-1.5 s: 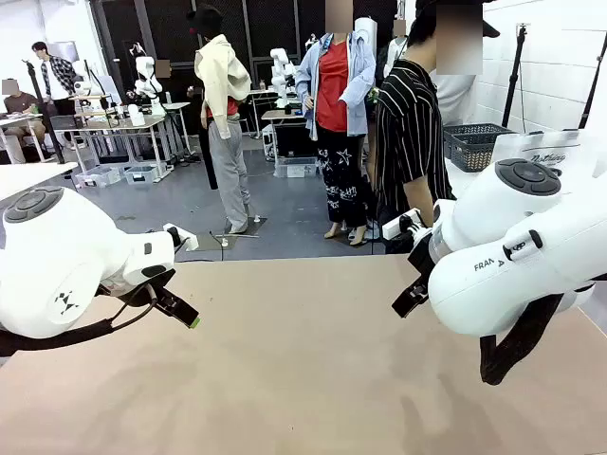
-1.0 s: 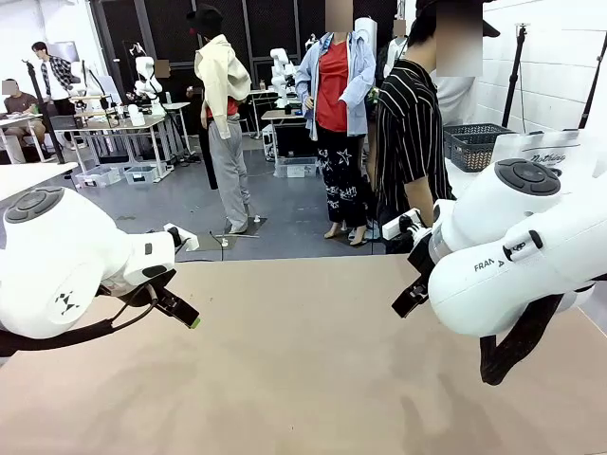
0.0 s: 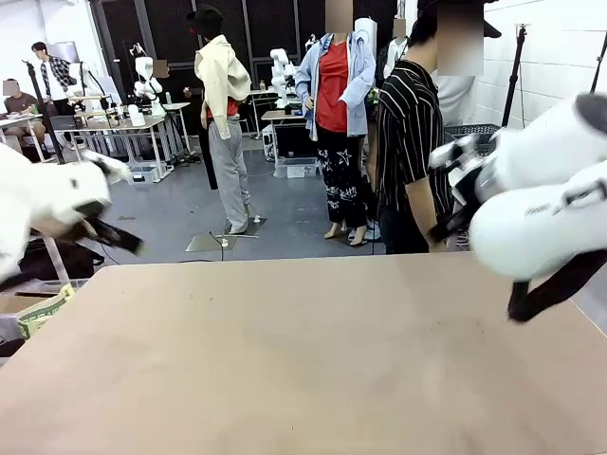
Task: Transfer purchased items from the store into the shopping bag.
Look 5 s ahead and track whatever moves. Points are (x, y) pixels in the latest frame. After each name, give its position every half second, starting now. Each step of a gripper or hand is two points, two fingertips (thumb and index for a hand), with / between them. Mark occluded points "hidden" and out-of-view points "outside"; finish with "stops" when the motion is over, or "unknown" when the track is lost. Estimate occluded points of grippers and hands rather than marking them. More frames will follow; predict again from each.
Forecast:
white shopping bag with blue handles: hidden hidden (539, 166) (539, 166) (539, 166) (541, 165) (515, 159) (489, 153) (445, 153) (373, 165) (327, 190)
hand on the left: outside outside outside outside outside (499, 173)/(512, 178) (469, 169)/(482, 173) (438, 165)/(451, 169) (394, 167)/(405, 170) (325, 176)/(335, 178) (302, 187)/(307, 191)
hand on the right: outside outside outside outside outside outside outside outside (412, 234)/(415, 243) (396, 247)/(400, 257) (397, 261)/(402, 271)
robot's left gripper: (131, 246)/(92, 232) outside outside stops
robot's right gripper: (485, 214)/(445, 230) outside outside stops

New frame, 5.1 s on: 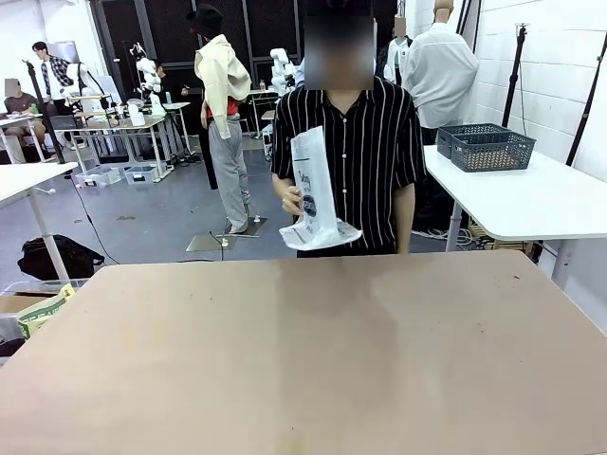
white shopping bag with blue handles: (318, 195) (306, 268) (300, 310) stops
hand on the left: (298, 190)/(302, 193) (298, 233)/(297, 245) (294, 256)/(289, 270) (284, 249)/(277, 260) outside outside outside outside (371, 254)/(369, 267) (415, 199)/(420, 208) (452, 169)/(457, 176)
hand on the right: (397, 264)/(402, 274) outside outside outside outside outside outside (382, 242)/(388, 249) (376, 198)/(382, 205) outside outside
robot's left gripper: outside outside outside outside outside outside outside (79, 184)/(36, 174) (99, 185)/(59, 175) (187, 173)/(152, 171) (206, 169)/(172, 169)
robot's right gripper: outside outside outside outside outside outside outside (538, 195)/(494, 193) (518, 197)/(474, 198) (448, 198)/(404, 195) (435, 199)/(391, 196)

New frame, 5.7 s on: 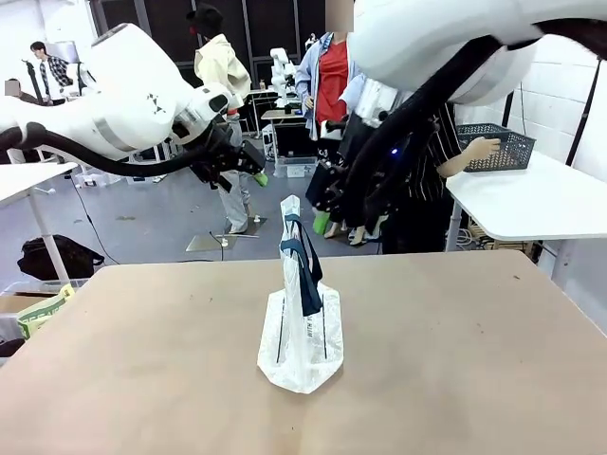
dark gray plastic basket: (491, 152) (487, 155) (483, 159) (480, 160) (481, 158) (477, 155) (462, 164) (449, 172) (436, 179) (435, 182) (438, 184)
hand on the left: (498, 140)/(501, 147) (486, 143)/(498, 151) (475, 147)/(494, 156) (478, 150)/(492, 161) (471, 145)/(490, 155) (460, 141)/(477, 151) (434, 147)/(453, 158) (415, 153)/(433, 166) (396, 160)/(412, 174) (391, 161)/(408, 176) (391, 162)/(408, 176)
robot's left gripper: (265, 184)/(232, 190) (275, 194)/(242, 199) (287, 204)/(255, 209) (289, 210)/(257, 216) (289, 211)/(257, 217) (290, 218)/(258, 223) (291, 218)/(258, 224) stops
robot's right gripper: (367, 234)/(319, 231) (356, 242)/(307, 240) (329, 261)/(281, 259) (327, 262)/(279, 259) (338, 257)/(291, 252) (336, 266)/(289, 261) (329, 261)/(282, 255) (329, 260)/(282, 255) (335, 264)/(287, 259) (336, 274)/(287, 270) (329, 273)/(280, 269)

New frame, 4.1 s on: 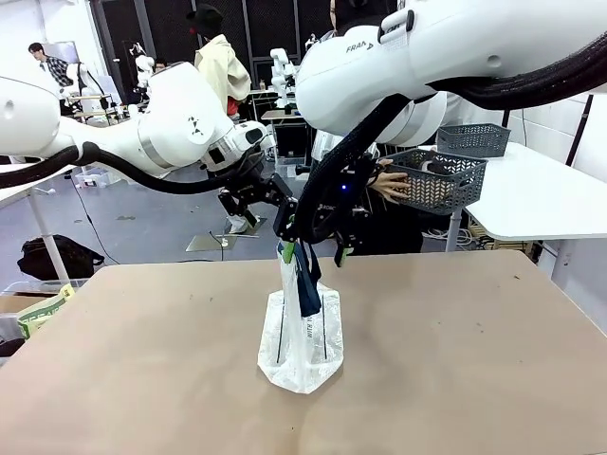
white shopping bag with blue handles: (300, 310) (300, 310) (300, 310) (300, 309) (300, 303) (301, 297) (296, 294) (271, 298) (245, 303) (235, 305) (235, 305)
dark gray plastic basket: (433, 181) (436, 183) (438, 184) (439, 189) (433, 204) (427, 219) (422, 235) (422, 255) (422, 275) (421, 286) (421, 288)
brown spiral notebook: (425, 190) (426, 191) (427, 193) (426, 197) (418, 211) (410, 226) (404, 241) (402, 260) (401, 279) (400, 291) (400, 293)
tape roll in dispenser: (426, 173) (430, 175) (435, 177) (438, 181) (438, 195) (437, 208) (438, 223) (441, 244) (444, 265) (445, 277) (446, 280)
hand on the left: (392, 161)/(408, 175) (391, 162)/(408, 176) (391, 162)/(408, 176) (389, 165)/(405, 180) (382, 181)/(392, 197) (375, 198)/(379, 215) (368, 212)/(367, 231) (365, 220)/(365, 243) (362, 228)/(362, 255) (360, 236)/(360, 265) (359, 239)/(359, 268)
hand on the right: (429, 149)/(441, 159) (434, 151)/(445, 162) (440, 152)/(450, 165) (444, 156)/(454, 170) (445, 166)/(456, 182) (446, 177)/(458, 194) (447, 189)/(459, 207) (447, 205)/(459, 220) (448, 221)/(458, 234) (445, 231)/(456, 243) (442, 230)/(453, 242)
robot's left gripper: (289, 219)/(257, 225) (289, 219)/(256, 225) (288, 221)/(256, 228) (284, 225)/(264, 229) (277, 228)/(273, 228) (274, 228)/(273, 228) (261, 219)/(260, 219) (204, 228)/(204, 228) (158, 252)/(157, 252) (165, 255)/(165, 255) (163, 256)/(163, 256)
robot's right gripper: (336, 267)/(287, 262) (335, 275)/(286, 271) (328, 275)/(279, 271) (328, 281)/(284, 281) (316, 285)/(298, 285) (312, 282)/(311, 282) (332, 271)/(332, 271) (330, 270)/(330, 270) (295, 287)/(294, 287) (295, 298)/(294, 298) (293, 295)/(293, 295)

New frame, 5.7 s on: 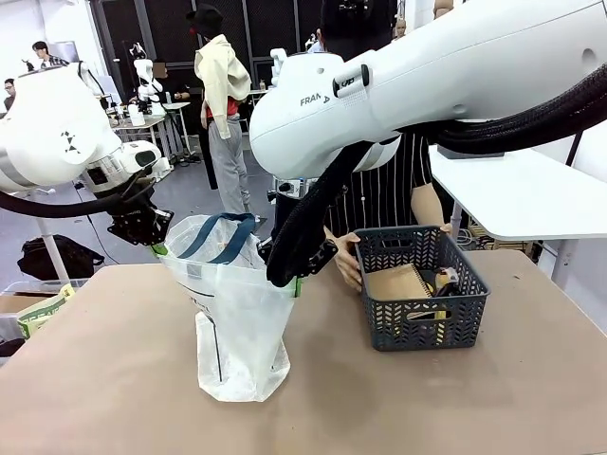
brown spiral notebook: (400, 293) (400, 293) (400, 293) (400, 293) (400, 293) (401, 268) (371, 196) (268, 151) (238, 196) (249, 299) (249, 299)
hand on the left: (359, 239)/(359, 268) (359, 239)/(359, 268) (359, 240)/(359, 268) (378, 256)/(379, 279) (405, 280)/(414, 296) (403, 254)/(415, 262) (353, 157)/(341, 167) (259, 109)/(250, 117) (234, 133)/(225, 144) (236, 203)/(227, 219) (324, 241)/(311, 256)

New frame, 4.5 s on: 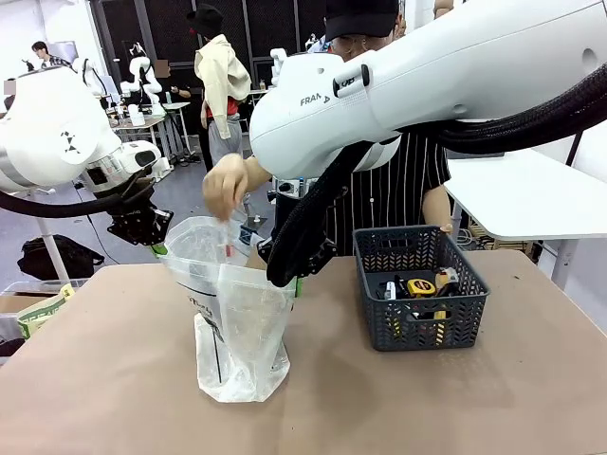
brown spiral notebook: (249, 299) (249, 299) (249, 299) (249, 299) (249, 299) (249, 299) (249, 299) (249, 299) (250, 299) (254, 308) (258, 323)
black-handled scissors: (393, 300) (393, 300) (393, 300) hidden hidden (408, 252) (347, 208) hidden (232, 199) hidden hidden
yellow and black screwdriver: (397, 314) (397, 314) (397, 314) (406, 311) (411, 293) (411, 265) hidden hidden (210, 192) hidden hidden
yellow tape measure: (420, 288) (421, 288) (422, 288) hidden hidden (408, 276) stops
tape roll in dispenser: (446, 281) (446, 281) (446, 281) (440, 273) stops
white utility knife: (390, 297) hidden hidden (396, 291) (390, 292) (379, 293) stops
hand on the left: (236, 203)/(227, 219) (324, 241)/(311, 256) (412, 279)/(395, 293) (432, 293)/(415, 308) (431, 290)/(418, 302) (429, 278)/(418, 286) (368, 217)/(360, 226) (251, 186)/(238, 193) (224, 195)/(207, 202) (242, 238)/(203, 239) (332, 232)/(326, 243)

